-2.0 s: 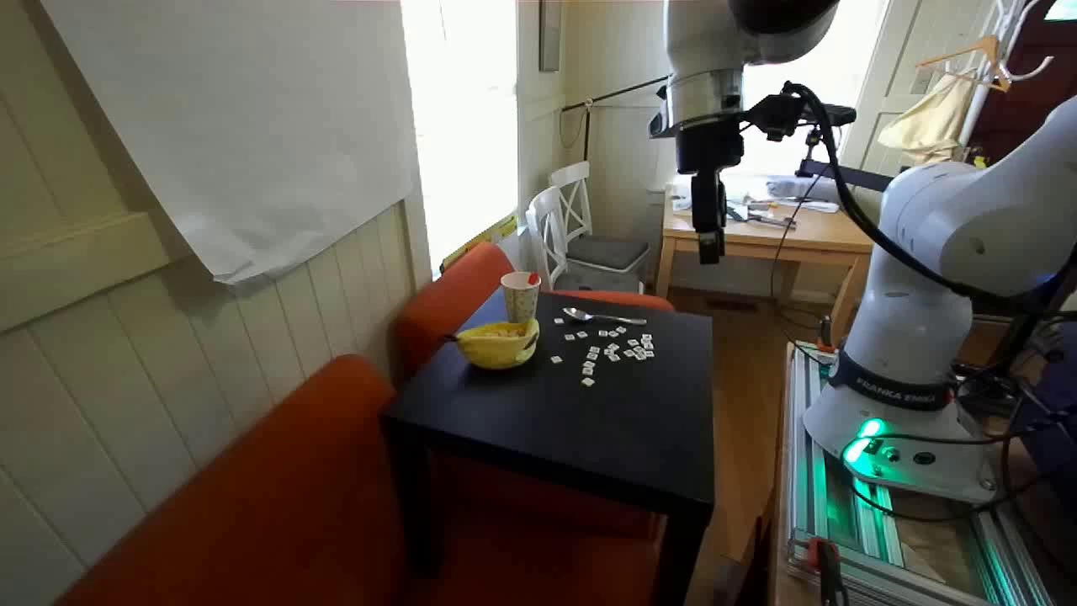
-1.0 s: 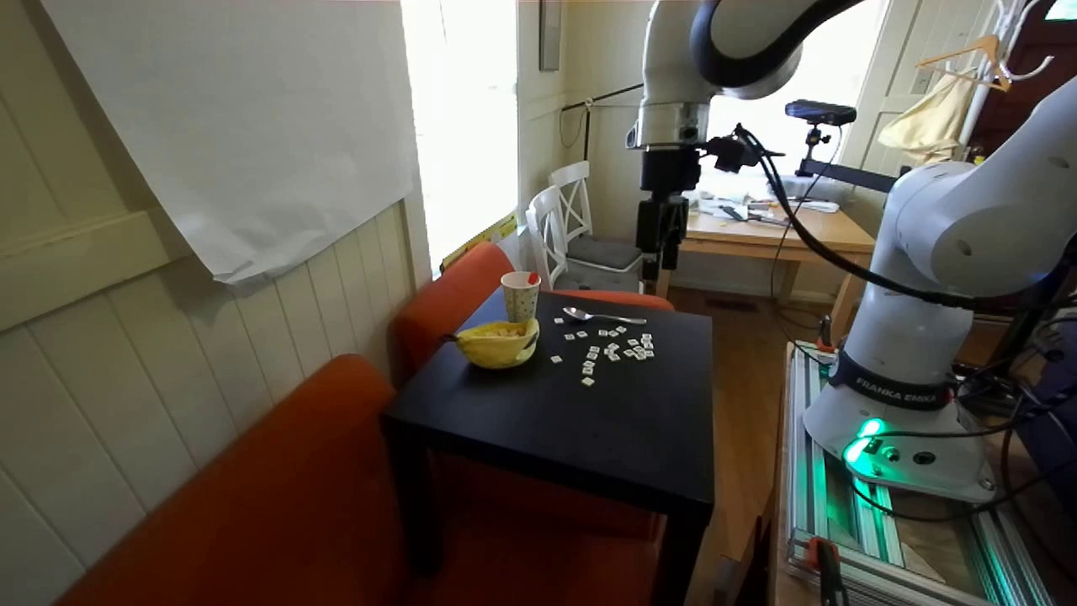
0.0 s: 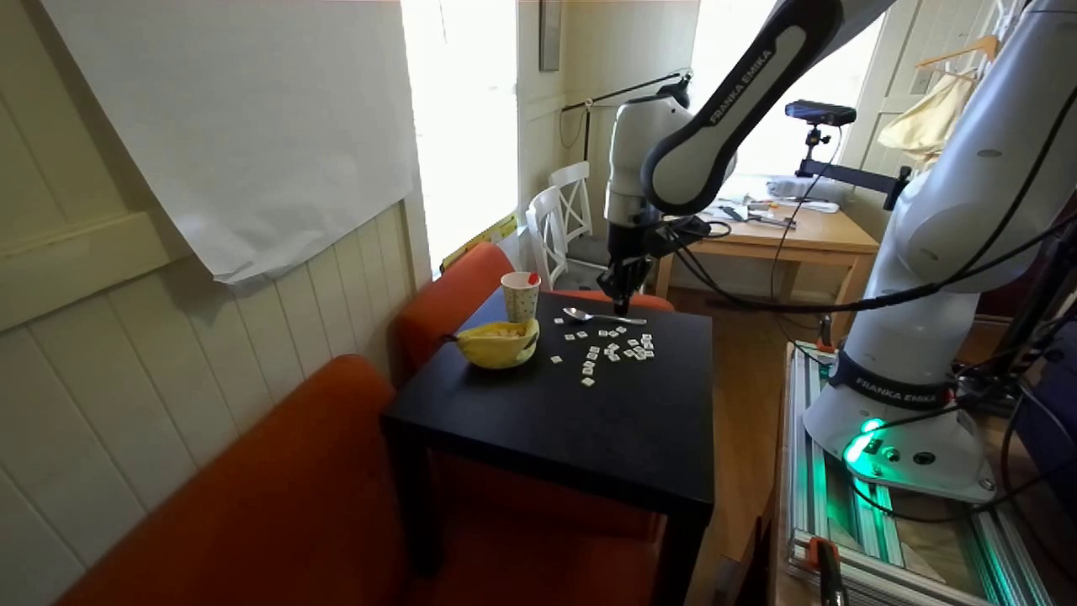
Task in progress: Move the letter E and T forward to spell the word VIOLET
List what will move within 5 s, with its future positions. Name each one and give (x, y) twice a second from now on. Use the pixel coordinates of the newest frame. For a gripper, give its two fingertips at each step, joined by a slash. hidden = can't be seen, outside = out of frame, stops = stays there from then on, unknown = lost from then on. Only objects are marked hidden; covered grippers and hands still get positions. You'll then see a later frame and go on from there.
gripper: (620, 313)/(619, 313) (622, 323)/(621, 324) (621, 339)/(620, 340) (621, 354)/(620, 355) stops

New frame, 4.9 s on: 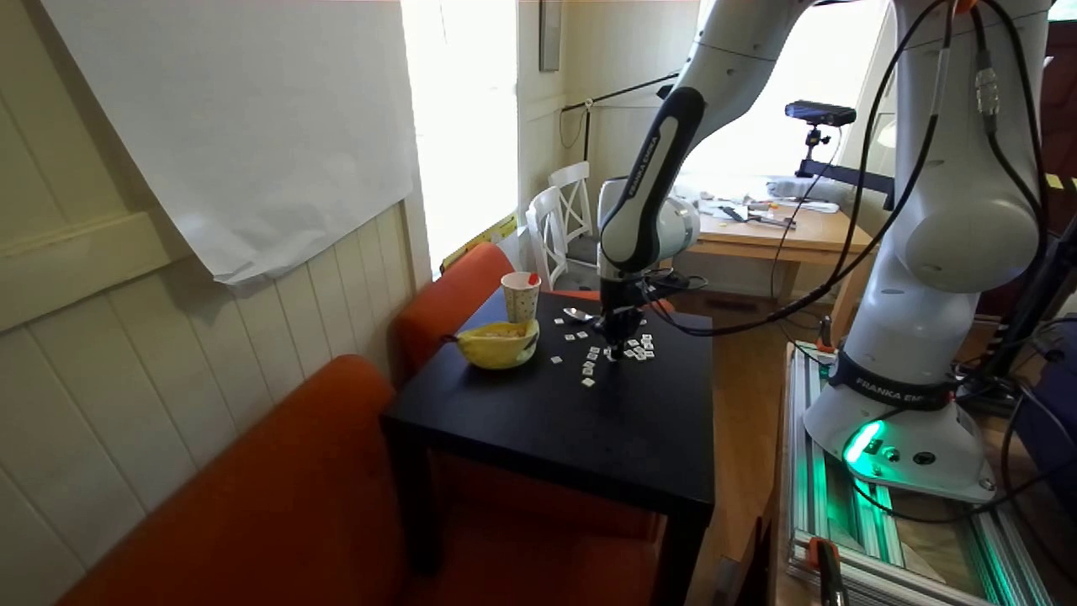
gripper: (617, 357)/(616, 357) (614, 356)/(613, 357) (610, 356)/(609, 356) (609, 352)/(608, 353) (611, 347)/(610, 347) (608, 345)/(606, 345) (605, 343)/(603, 343) (598, 345)/(597, 344) stops

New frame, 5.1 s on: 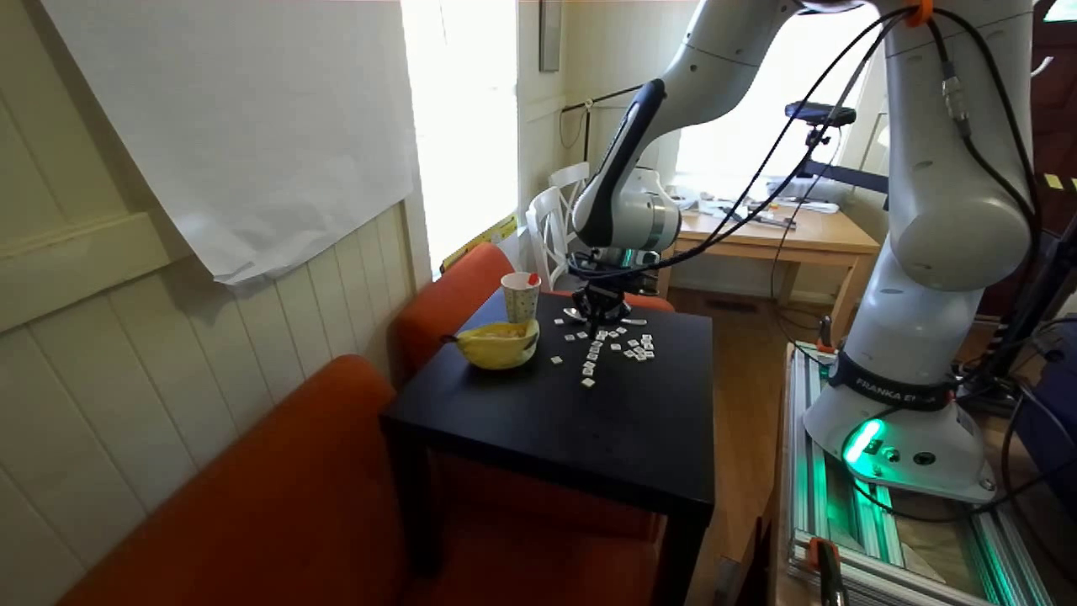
gripper: (593, 338)/(592, 338) (590, 307)/(589, 307) (600, 314)/(598, 314) (610, 319)/(609, 319) (604, 317)/(603, 317) (603, 327)/(602, 327) (604, 335)/(603, 336) (602, 340)/(602, 340) stops

